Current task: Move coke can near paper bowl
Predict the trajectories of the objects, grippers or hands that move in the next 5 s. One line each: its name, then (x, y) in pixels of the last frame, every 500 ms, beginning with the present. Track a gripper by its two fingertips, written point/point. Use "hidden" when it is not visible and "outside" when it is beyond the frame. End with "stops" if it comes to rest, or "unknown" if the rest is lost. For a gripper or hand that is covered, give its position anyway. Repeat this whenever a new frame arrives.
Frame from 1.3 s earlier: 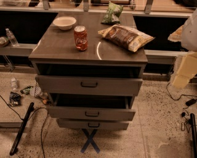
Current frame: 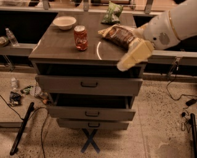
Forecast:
red coke can: (81, 38) (81, 38) (81, 38) (81, 38) (81, 38) (81, 38) (81, 37) (82, 35) (82, 30) (83, 23) (81, 20)
robot gripper: (120, 67)/(133, 32) (104, 52)/(124, 18) (97, 47)/(120, 14) (92, 46)/(113, 24) (86, 45)/(100, 31) (78, 43)/(89, 31) (76, 41)/(84, 32) (77, 40)/(83, 32) (77, 34)/(83, 28) (78, 27)/(83, 21) (77, 24)/(82, 19)

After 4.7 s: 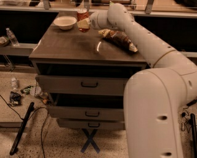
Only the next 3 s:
red coke can: (83, 20) (80, 21) (77, 23) (76, 23) stops
robot gripper: (78, 25)/(83, 19) (76, 25)/(81, 19) (72, 27)/(78, 21) (70, 26)/(76, 21) (65, 27)/(76, 17) (79, 18)/(89, 11) (107, 2)/(116, 0)

